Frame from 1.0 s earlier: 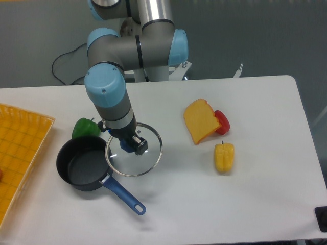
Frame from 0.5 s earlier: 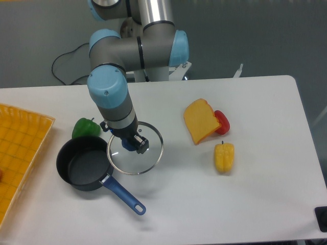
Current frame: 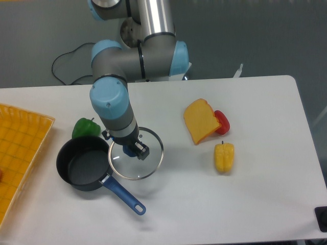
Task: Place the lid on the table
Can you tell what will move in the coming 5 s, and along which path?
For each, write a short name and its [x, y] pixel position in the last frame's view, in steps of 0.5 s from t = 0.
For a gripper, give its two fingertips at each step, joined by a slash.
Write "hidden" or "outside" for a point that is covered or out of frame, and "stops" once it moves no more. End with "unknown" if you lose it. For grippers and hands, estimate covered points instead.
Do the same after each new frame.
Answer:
glass lid with blue knob: [136, 154] [141, 159] [148, 162] [156, 164] [163, 167] [163, 167] [163, 167] [162, 168] [162, 169] stops
gripper: [139, 155]/[126, 144] [142, 163]/[129, 153] [152, 164]/[139, 153] [161, 166]/[149, 155] [168, 170]/[156, 159] [168, 170]/[156, 159] [167, 170]/[155, 159] [167, 171]/[155, 160] stops

